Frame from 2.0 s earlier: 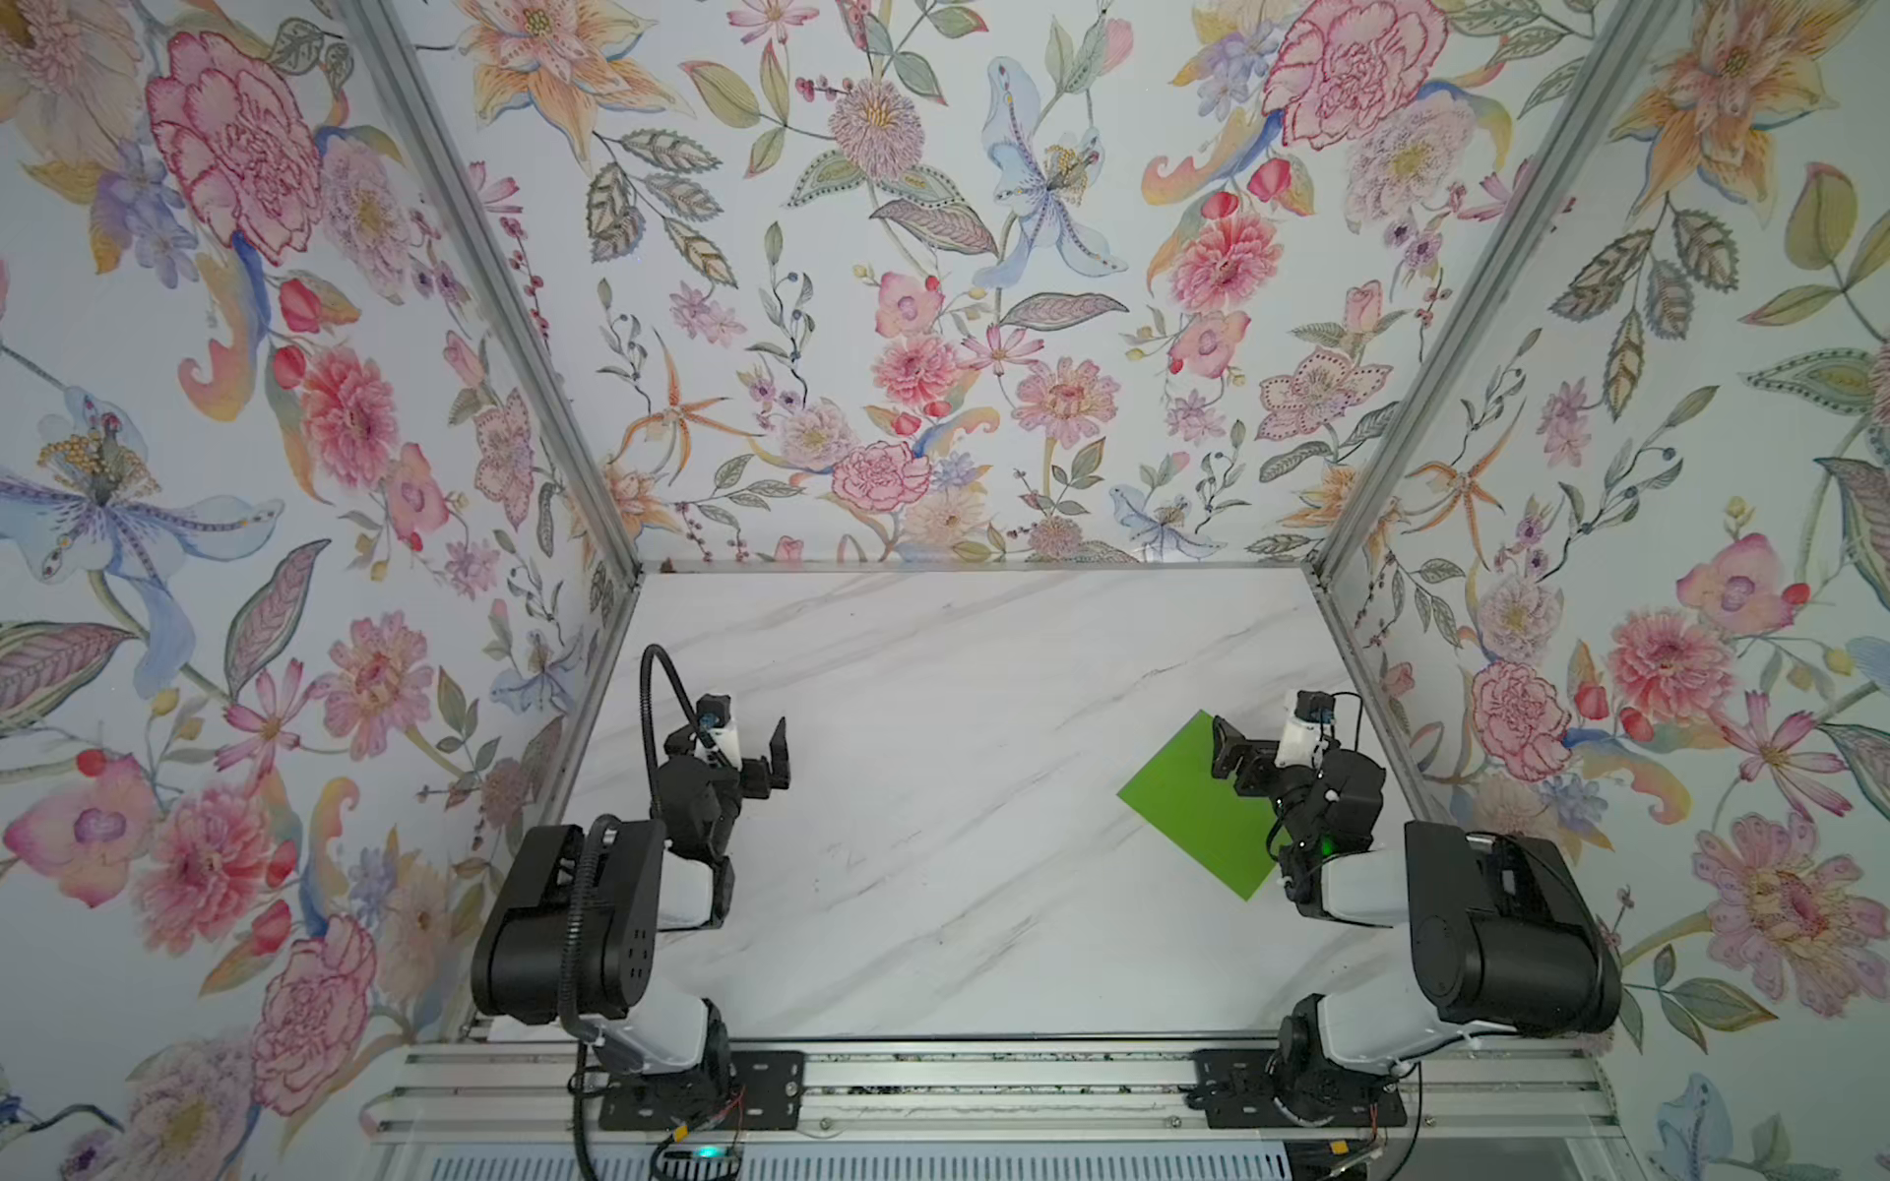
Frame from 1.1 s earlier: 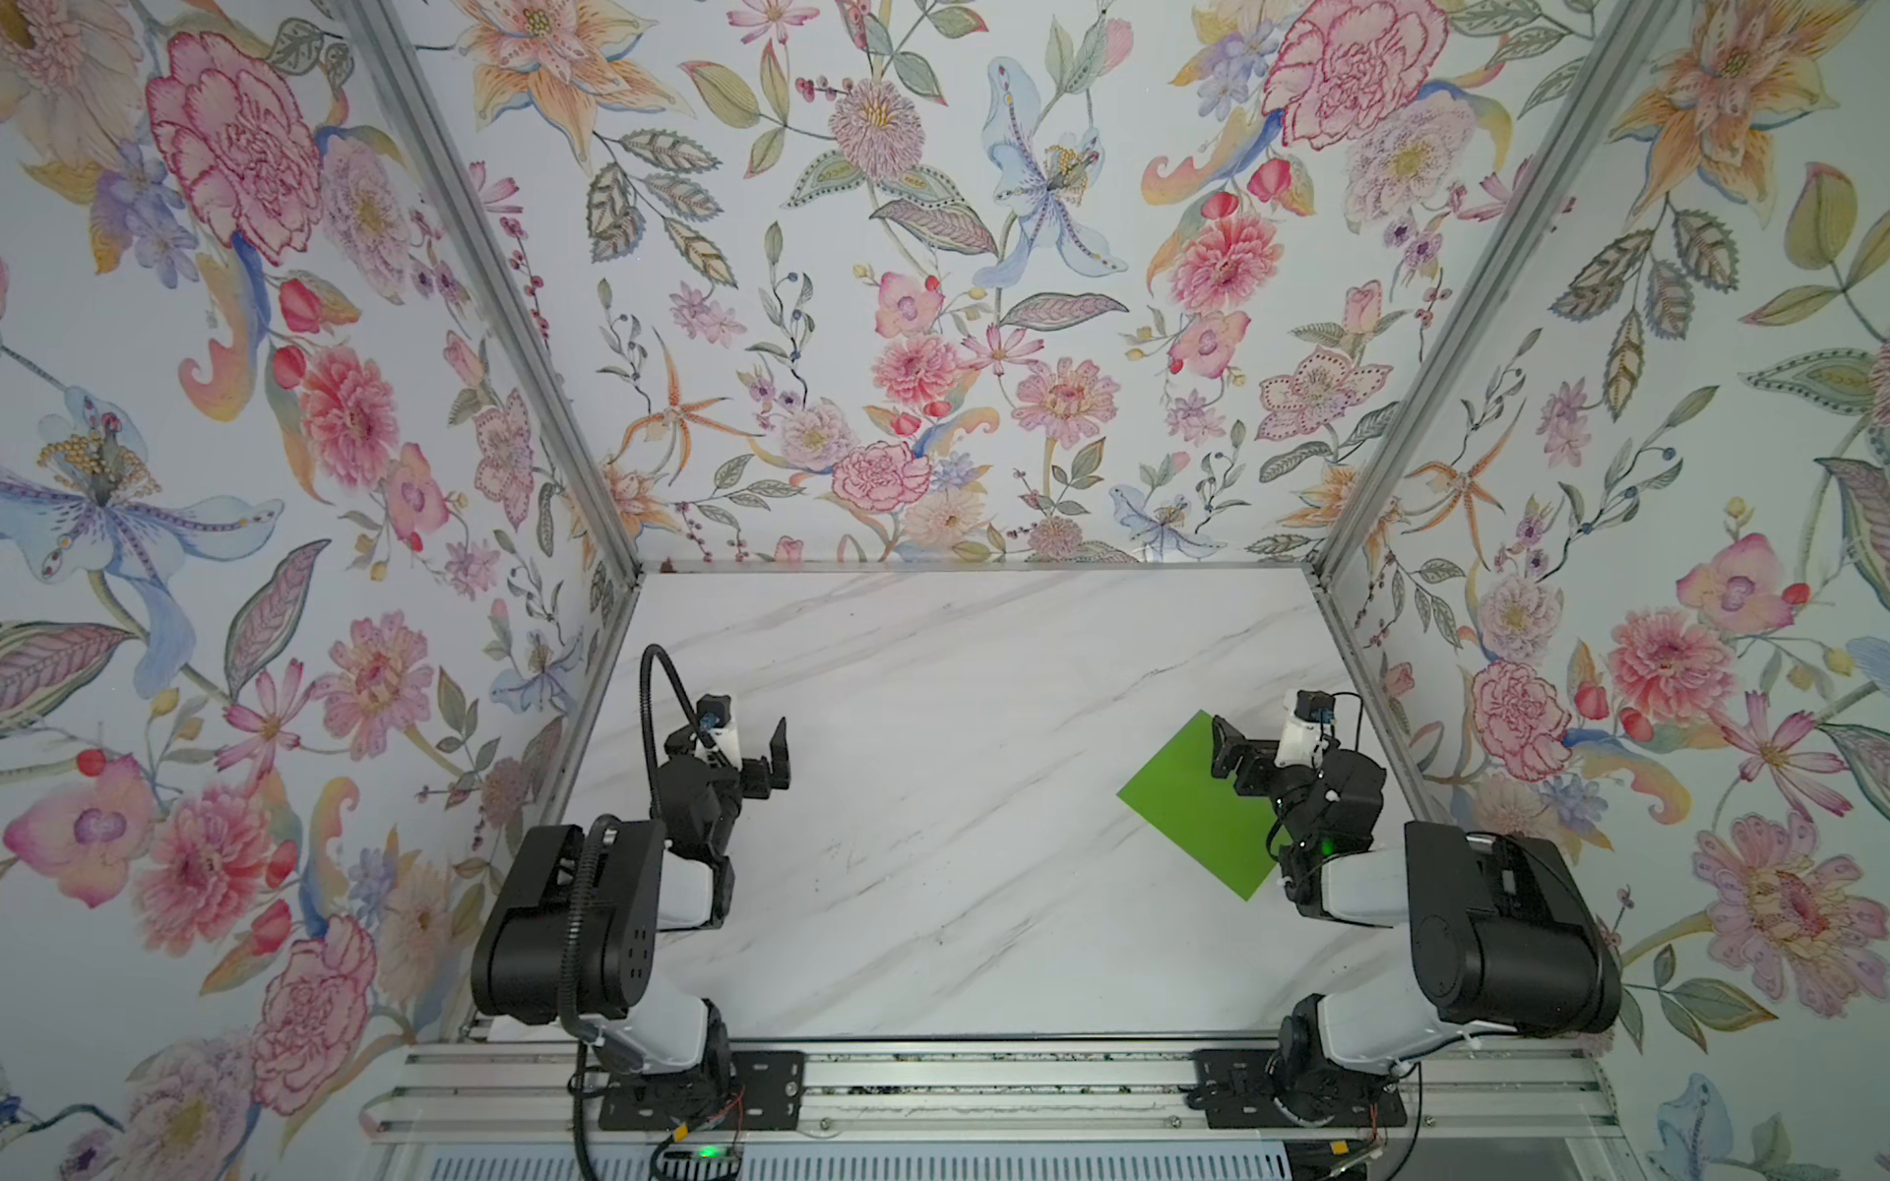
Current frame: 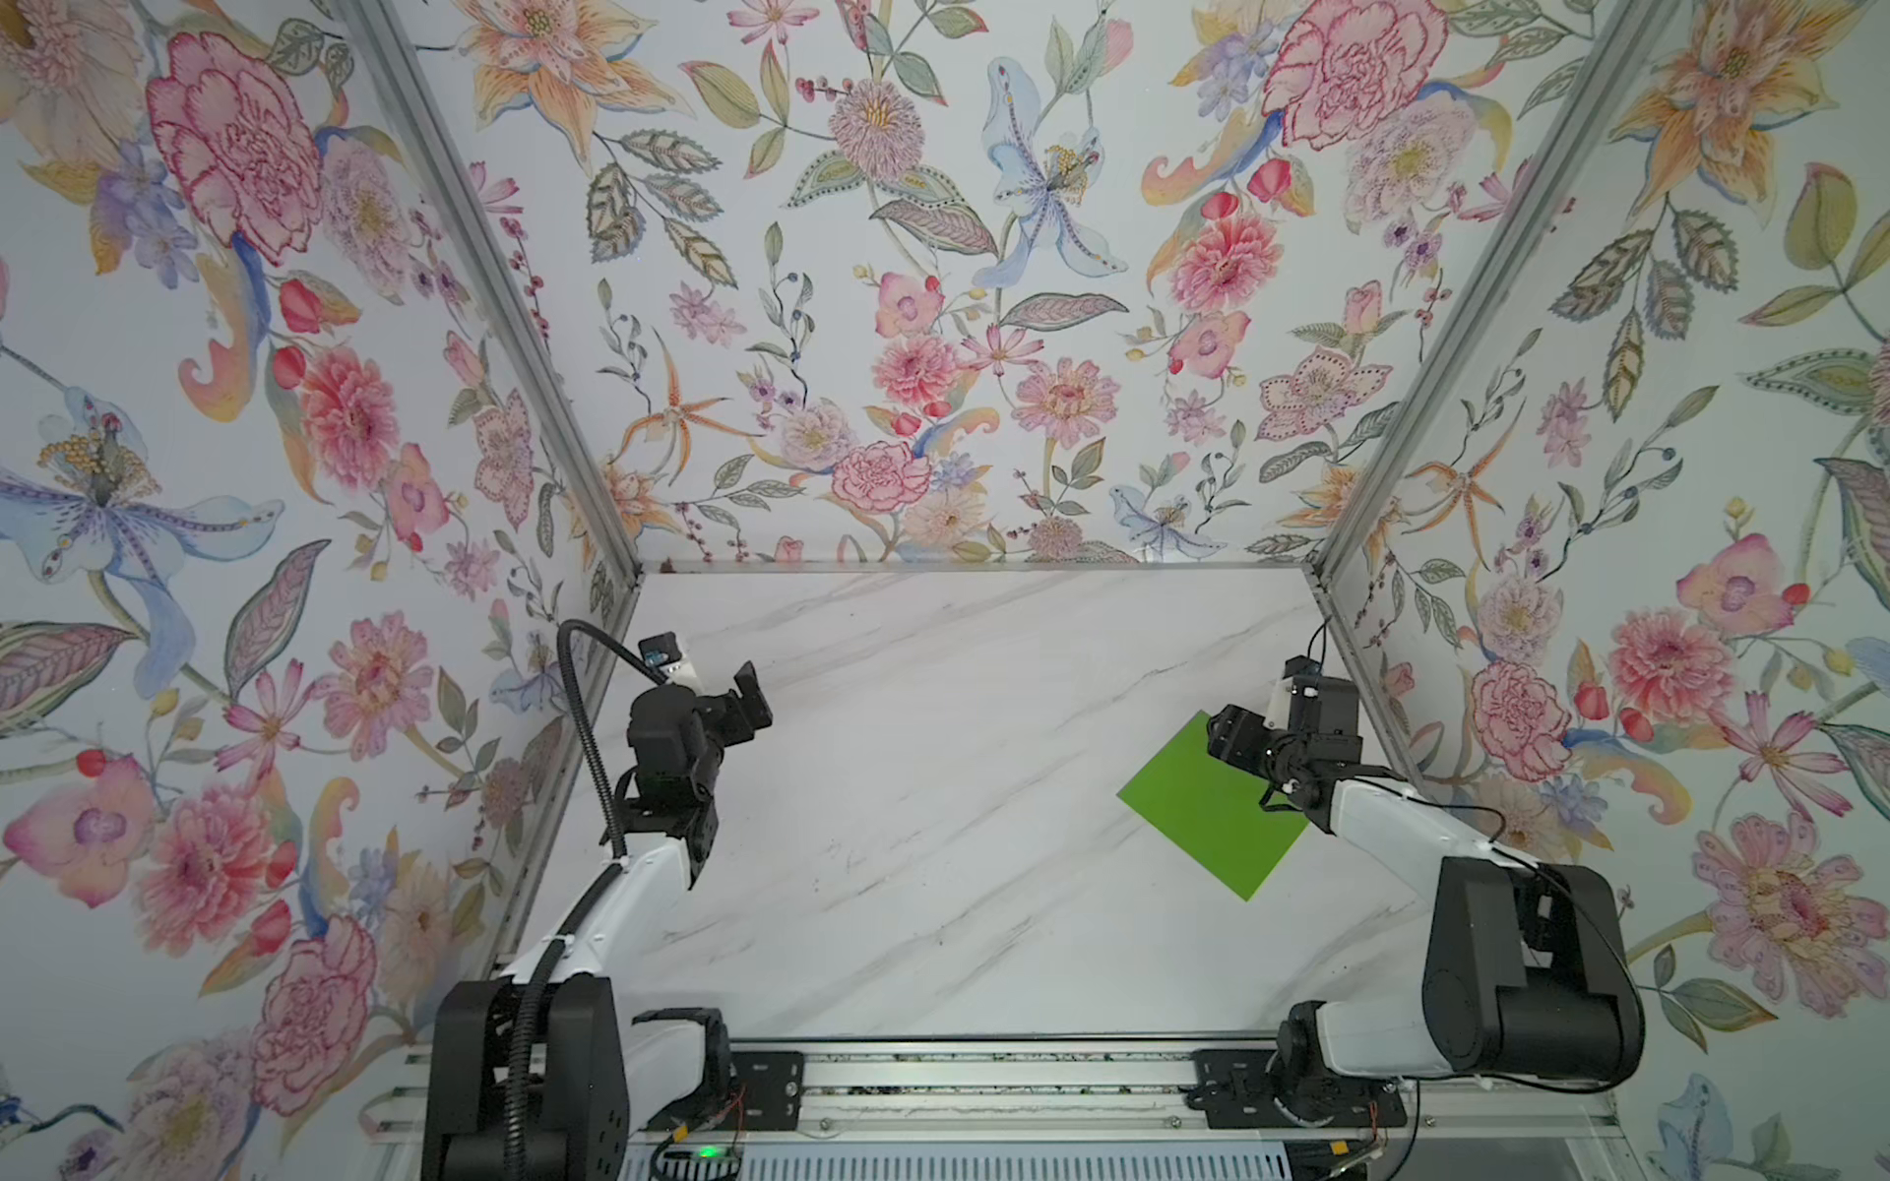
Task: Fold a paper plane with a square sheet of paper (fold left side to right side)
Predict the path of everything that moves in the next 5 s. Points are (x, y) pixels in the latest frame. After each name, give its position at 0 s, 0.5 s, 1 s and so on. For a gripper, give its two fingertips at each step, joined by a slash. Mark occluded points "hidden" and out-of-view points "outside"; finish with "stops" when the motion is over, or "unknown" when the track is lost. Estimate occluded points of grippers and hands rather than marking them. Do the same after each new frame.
green square paper: (1223, 800) (1220, 797) (1152, 774) (1034, 778) (977, 800) (966, 812) (966, 812) (968, 810) (961, 811) (949, 814) (938, 817)
robot's left gripper: (681, 686)/(751, 667) (716, 722)/(781, 701) (730, 726)/(794, 707) (788, 736)/(849, 723) (836, 758)/(886, 749) (887, 785)/(899, 784) (902, 793)/(902, 793) (906, 802)/(907, 802) (909, 798)/(909, 798) (911, 792)/(912, 792) (917, 780)/(918, 780)
robot's right gripper: (1211, 723)/(1257, 741) (1196, 749)/(1237, 776) (1123, 729)/(1164, 751) (996, 741)/(1038, 752) (924, 770)/(963, 773) (936, 772)/(978, 775) (995, 760)/(1033, 771) (1018, 774)/(1060, 790) (967, 782)/(1004, 804) (951, 825)/(983, 857) (942, 807)/(963, 843)

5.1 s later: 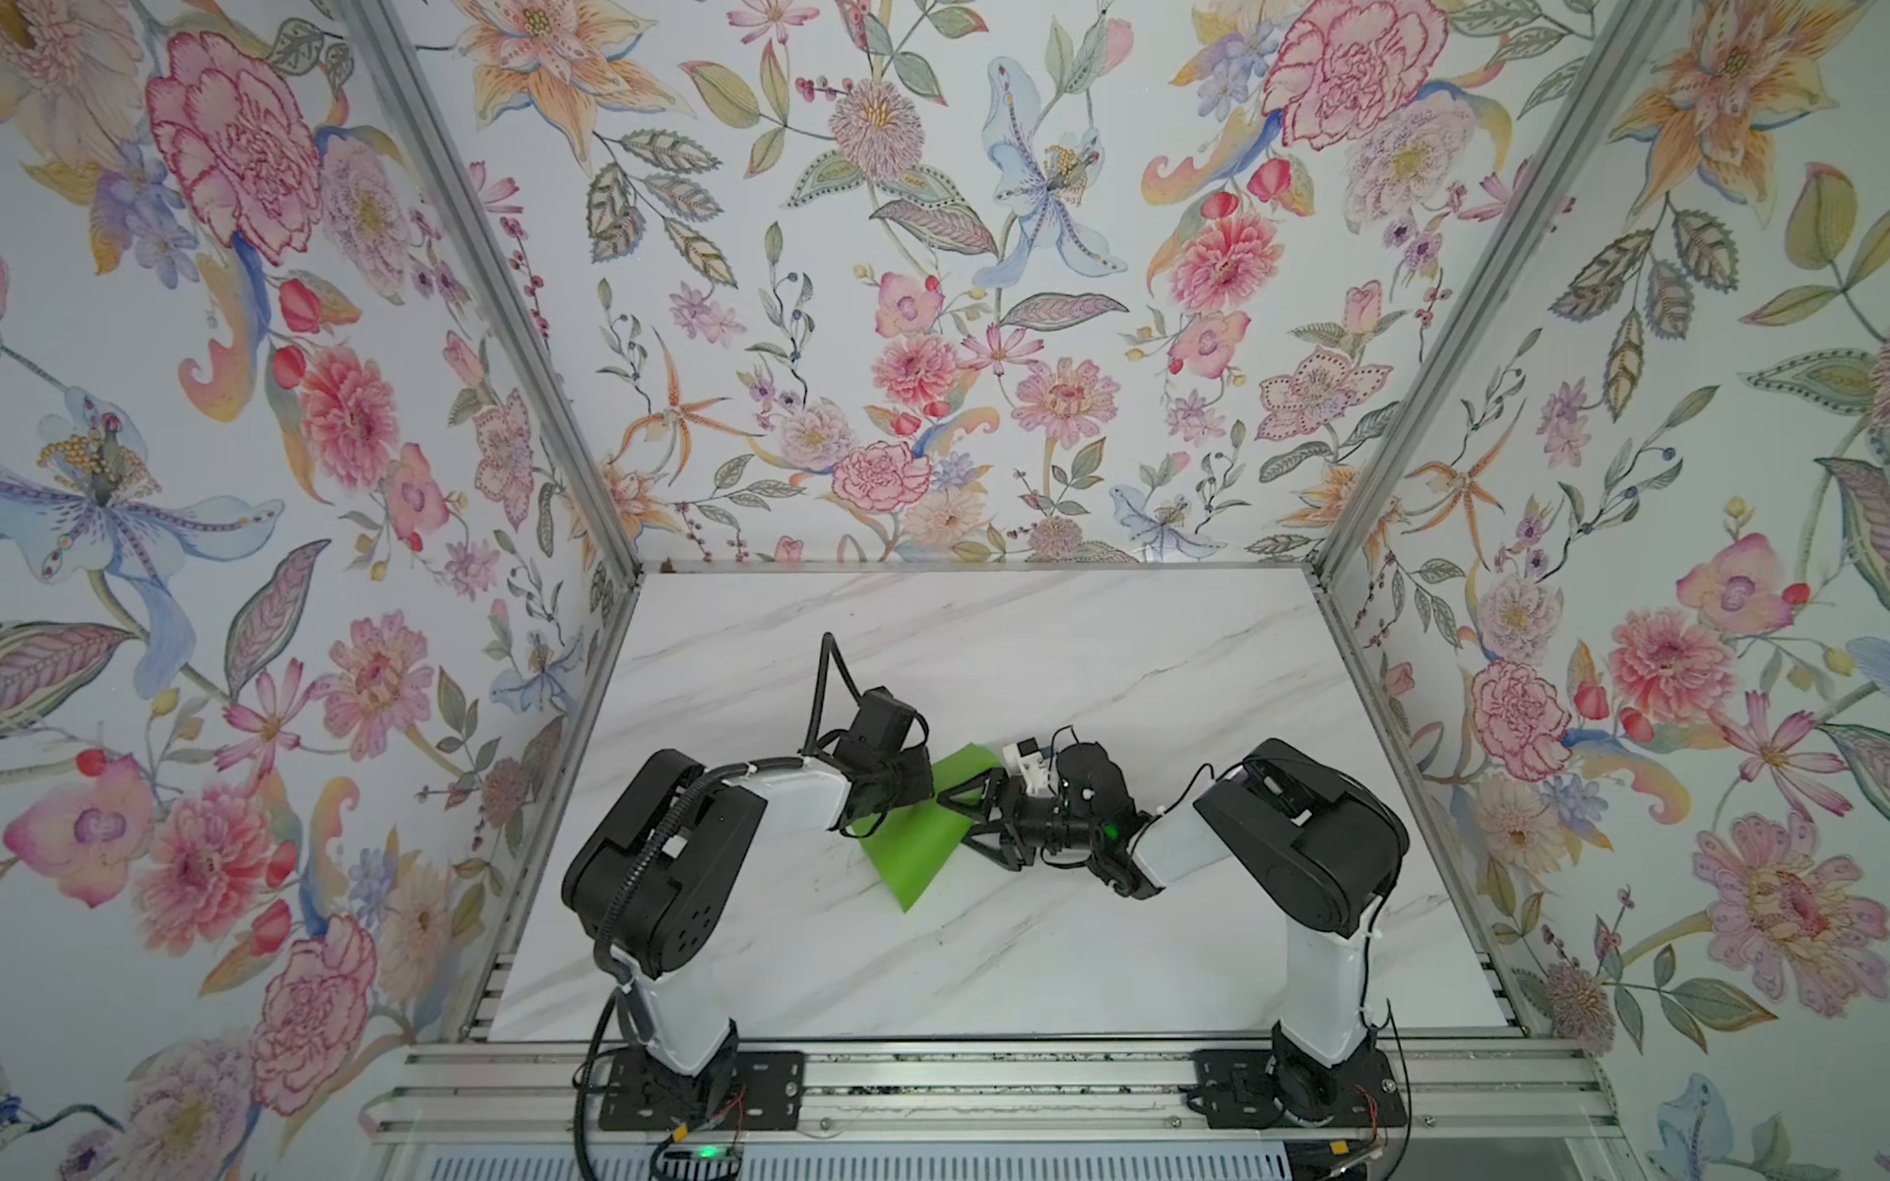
green square paper: (936, 818) (936, 812) (947, 815) (952, 818) (996, 767) (1032, 719) (1028, 715) (1016, 756) (1025, 762) (1034, 768) (1043, 774)
robot's left gripper: (918, 780)/(918, 780) (922, 777)/(922, 777) (907, 767)/(908, 767) (907, 766)/(907, 766) (872, 718)/(890, 713) (878, 695)/(913, 713) (910, 695)/(951, 737) (926, 708)/(951, 740) (937, 734)/(942, 741) (945, 739)/(946, 739) (984, 765)/(984, 765)
robot's right gripper: (940, 799)/(959, 834) (943, 765)/(960, 800) (970, 810)/(988, 847) (994, 821)/(998, 830) (1024, 756)/(1024, 756) (1073, 719)/(1073, 718) (1097, 748)/(1098, 747) (1102, 748)/(1103, 748) (1103, 748)/(1104, 748) (1110, 747)/(1111, 745) (1093, 736)/(1139, 698)

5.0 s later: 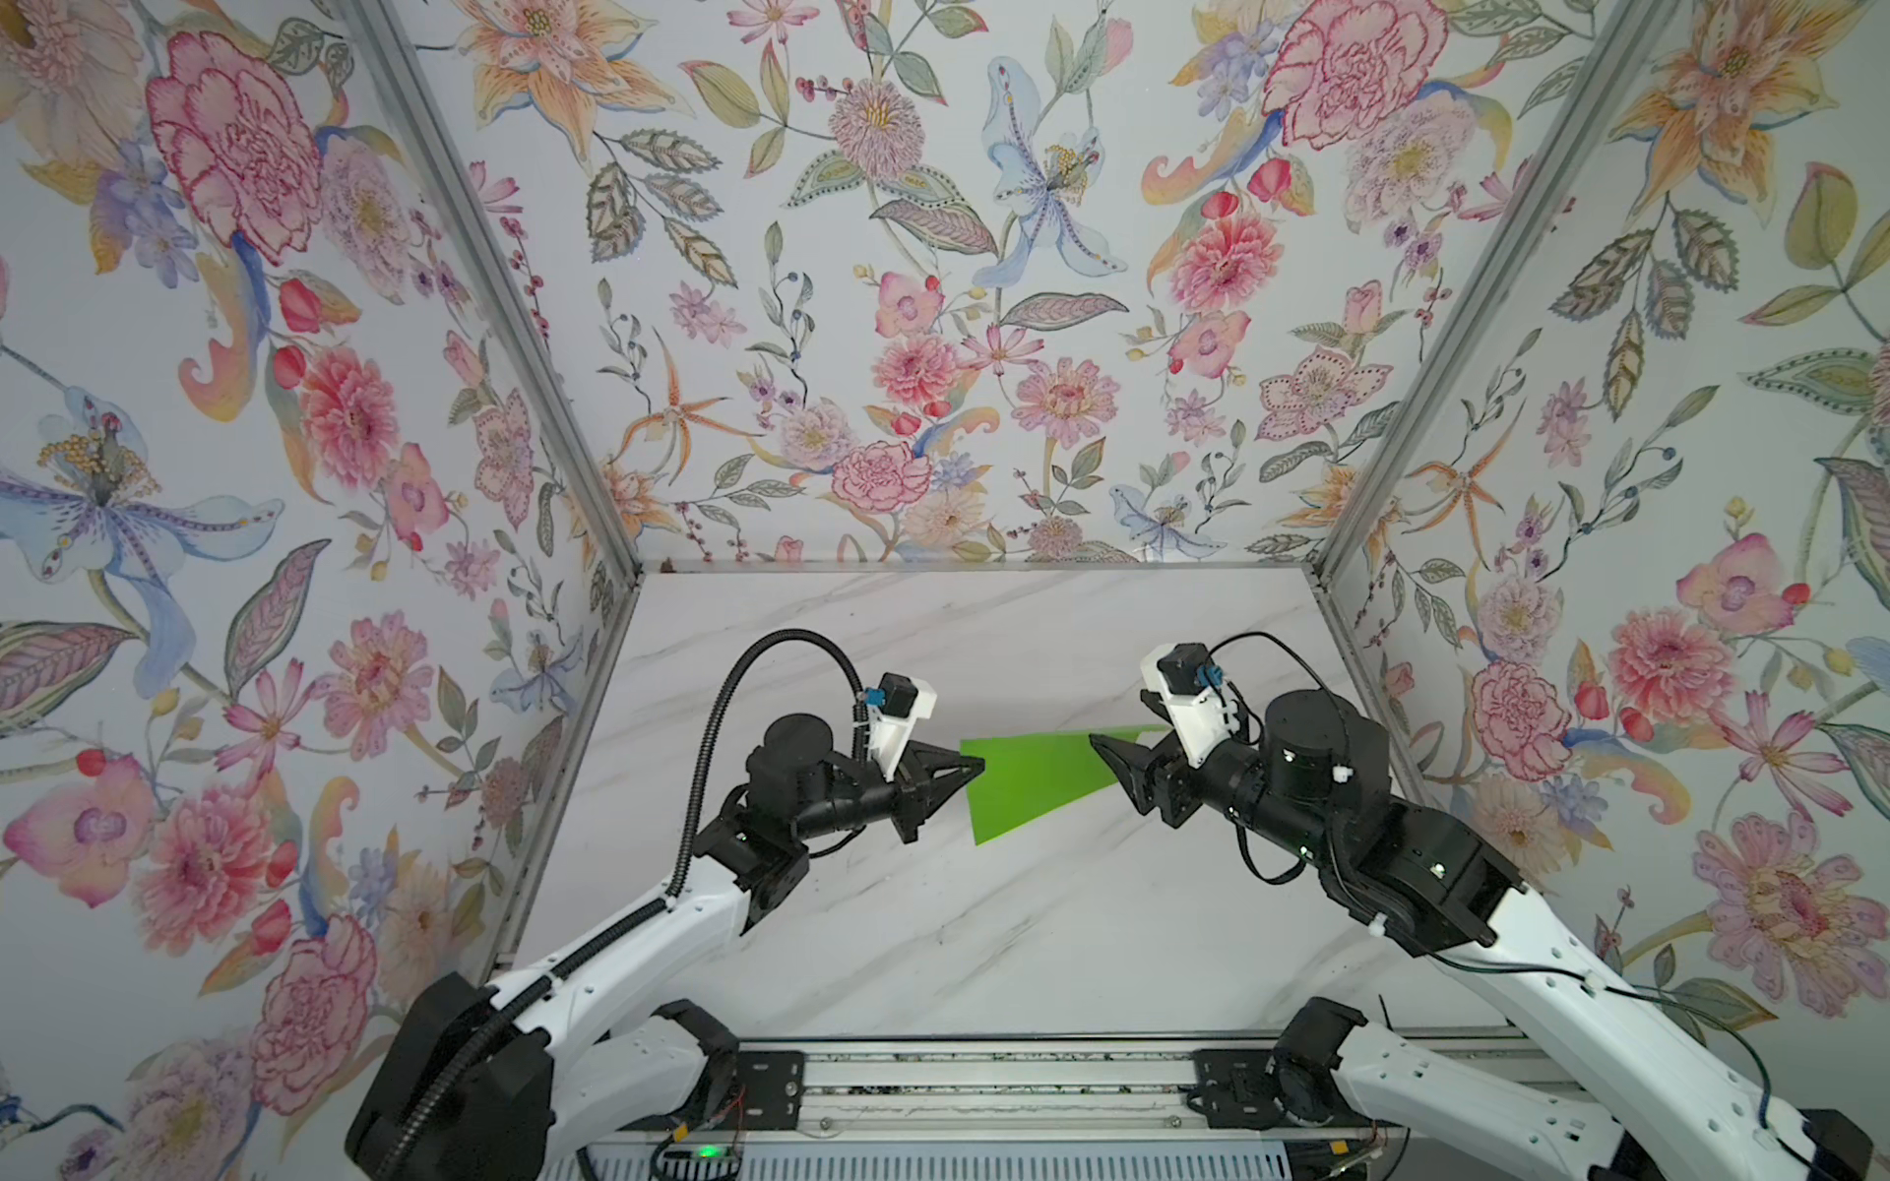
green square paper: (1043, 774) (1016, 813) (987, 834) (981, 835) (988, 834) stops
robot's left gripper: (984, 765)/(984, 765) (965, 812)/(965, 812) (926, 822)/(926, 822) (914, 821)/(918, 822) (945, 808)/(969, 813) (969, 804)/(998, 807) (977, 807)/(992, 808) (957, 814)/(981, 815) (941, 835)/(959, 836) (968, 826)/(978, 826) (970, 832)/(978, 831)
robot's right gripper: (1093, 736)/(1139, 698) (1056, 752)/(1091, 759) (1012, 816)/(1037, 830) (1005, 824)/(1024, 837) (1001, 821)/(1019, 834) (1001, 821)/(1019, 834) (1005, 823)/(1020, 834) stops

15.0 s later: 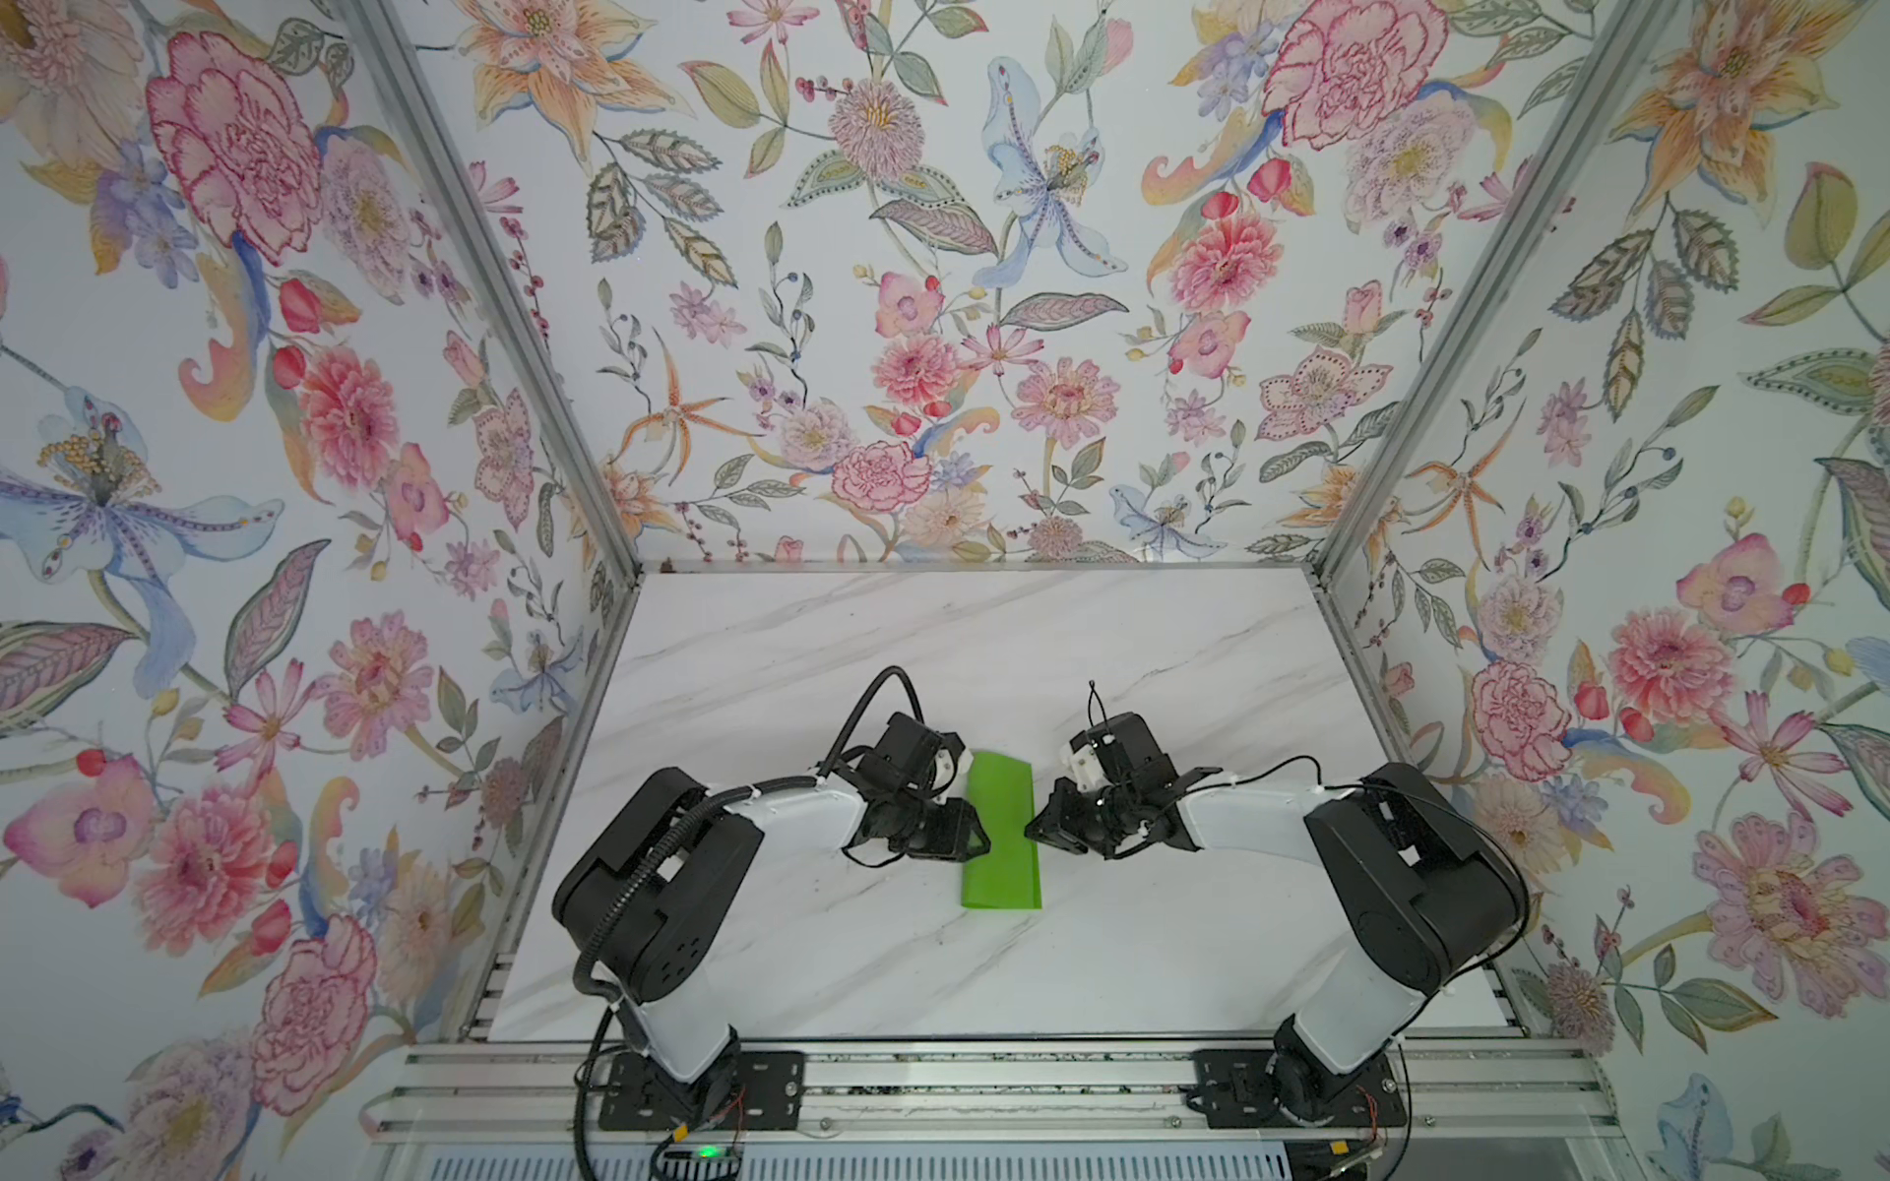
robot's left gripper: (965, 847)/(989, 848) (964, 849)/(990, 850) (964, 848)/(990, 849) (964, 848)/(990, 849) (965, 848)/(989, 849) (965, 848)/(988, 849) (963, 838)/(986, 840) (978, 796)/(1001, 798) (979, 811)/(999, 814) (969, 821)/(988, 824) (945, 826)/(964, 829)

